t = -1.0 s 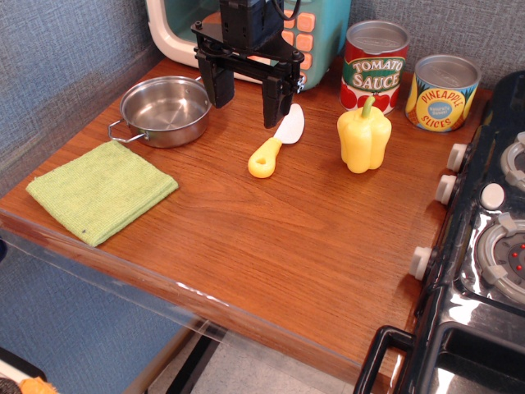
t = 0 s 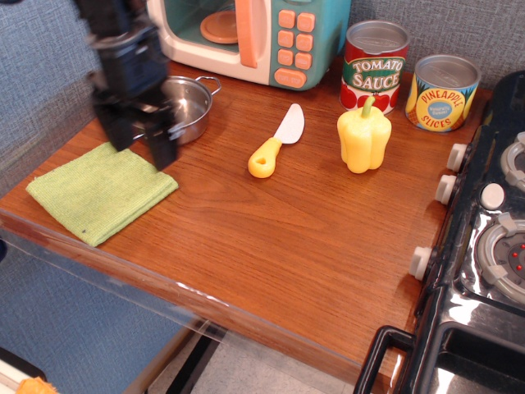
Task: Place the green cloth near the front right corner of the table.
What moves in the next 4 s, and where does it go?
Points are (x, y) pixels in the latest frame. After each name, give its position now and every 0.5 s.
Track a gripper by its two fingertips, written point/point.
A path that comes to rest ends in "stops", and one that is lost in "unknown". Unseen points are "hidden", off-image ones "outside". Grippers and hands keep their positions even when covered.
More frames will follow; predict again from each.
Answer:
green cloth: (102, 191) (102, 191) (102, 191) (124, 203) (160, 222) (257, 251) (317, 273) (314, 283) (313, 285)
black robot gripper: (120, 149)/(163, 167) (60, 182)/(100, 201) (53, 195)/(94, 213) (74, 210)/(119, 227) (108, 234)/(158, 246) (203, 260)/(260, 276) (264, 286)/(327, 300) (254, 261)/(323, 283) (241, 241)/(314, 268)

